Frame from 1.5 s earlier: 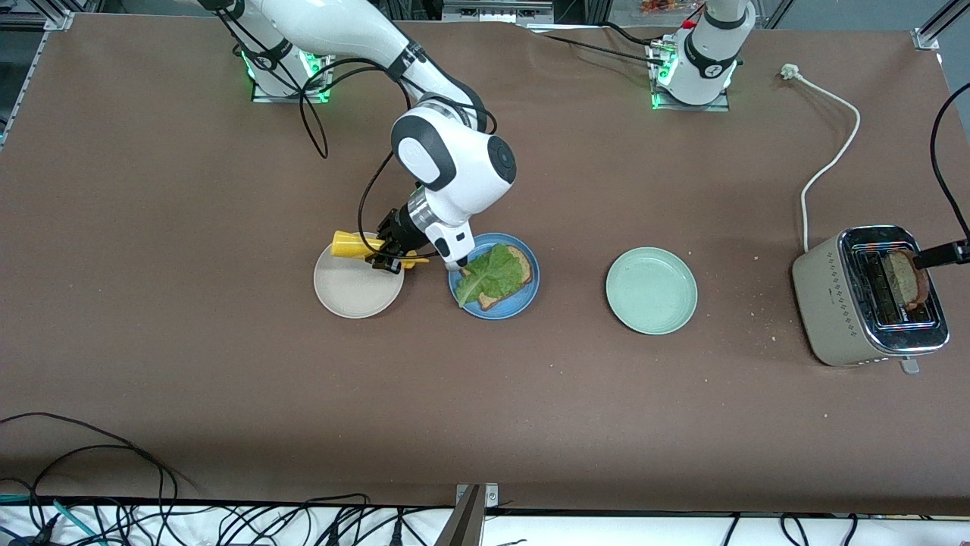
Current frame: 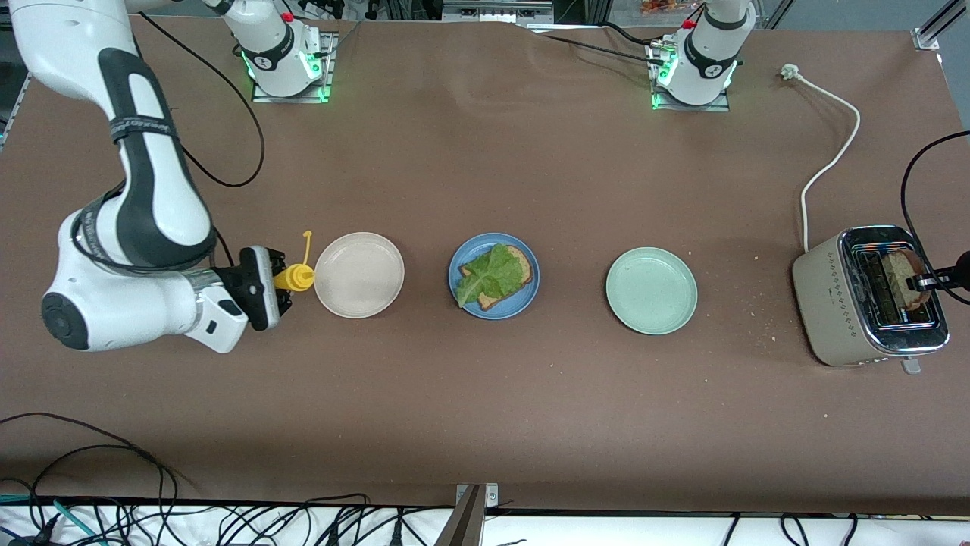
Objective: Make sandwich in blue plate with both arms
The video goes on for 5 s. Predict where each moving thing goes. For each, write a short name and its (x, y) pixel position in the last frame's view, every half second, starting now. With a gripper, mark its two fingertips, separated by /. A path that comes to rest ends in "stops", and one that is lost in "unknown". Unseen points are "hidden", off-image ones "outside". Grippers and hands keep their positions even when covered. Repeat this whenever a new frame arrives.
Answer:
slice of toast: (900, 279) (924, 252) (899, 238) (763, 250) (650, 271) (560, 280) (507, 277) (483, 274) stops
robot's left gripper: (910, 284)/(916, 282) (968, 252)/outside (927, 233)/(932, 232) (794, 242)/(797, 241) (666, 274)/(668, 272) (575, 282)/(578, 280) (515, 276)/(518, 274) (492, 271)/(495, 269) (492, 270)/(495, 268) (501, 265)/(504, 263) (508, 265)/(511, 263)
robot's right gripper: (300, 281)/(299, 276) (283, 276)/(281, 271) (293, 276)/(291, 272) (301, 278)/(296, 266) (276, 290)/(265, 254) (237, 285)/(228, 246) (201, 276)/(189, 234) (171, 259)/(173, 224) (148, 240)/(185, 222) (161, 223)/(213, 222) (95, 196)/(154, 199)

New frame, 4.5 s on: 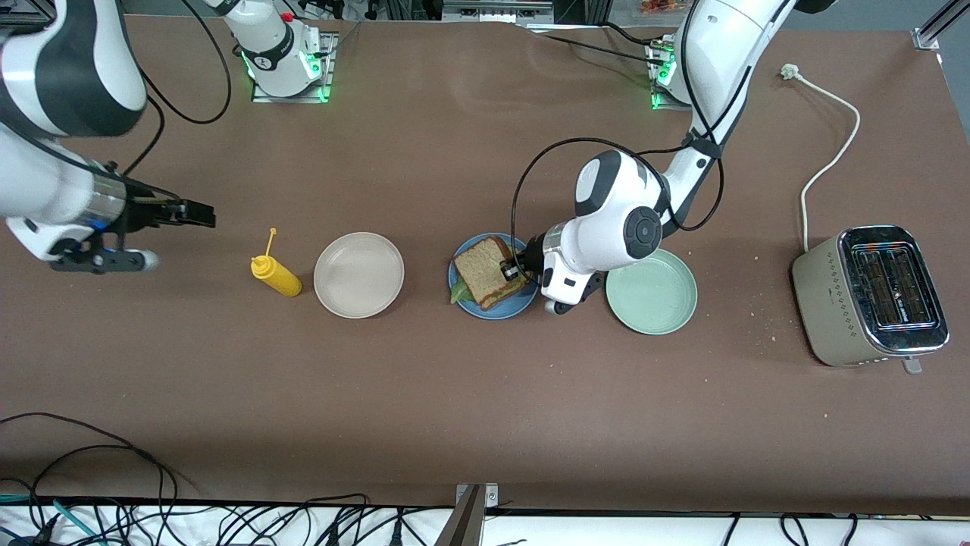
robot's left gripper: (501, 264)/(504, 263) (509, 265)/(511, 263) (514, 267)/(518, 265) (509, 273)/(532, 260) (515, 276)/(548, 259) (591, 277)/(631, 258) (751, 265)/(799, 248) (859, 260)/(918, 246) (847, 258)/(903, 246) stops
robot's right gripper: (157, 221)/(209, 221) (93, 193)/(152, 196) (73, 174)/(132, 182) (75, 178)/(133, 187) (80, 182)/(138, 190) stops

